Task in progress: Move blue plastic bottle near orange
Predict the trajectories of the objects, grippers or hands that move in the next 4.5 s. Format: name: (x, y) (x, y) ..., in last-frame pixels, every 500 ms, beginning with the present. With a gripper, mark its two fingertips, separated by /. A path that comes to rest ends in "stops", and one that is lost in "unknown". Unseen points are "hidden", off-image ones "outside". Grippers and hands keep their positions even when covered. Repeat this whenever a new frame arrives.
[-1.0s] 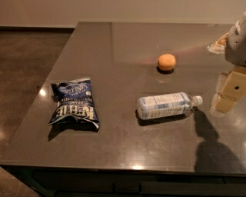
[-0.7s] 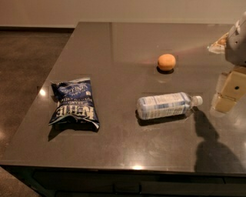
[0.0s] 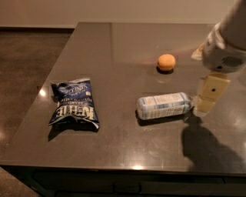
blue-labeled plastic bottle: (167, 105) (167, 105) (167, 105) (167, 104) (167, 100) (169, 92) (171, 84) (174, 78) (177, 76) (178, 77)
robot gripper: (199, 114)/(193, 57) (190, 118)/(182, 65) (180, 122)/(171, 74) (174, 117)/(168, 86) (173, 110)/(168, 90) (173, 101)/(169, 83) (174, 92)/(172, 75) (176, 85)/(175, 70) (179, 83)/(178, 68) (181, 84)/(181, 70)

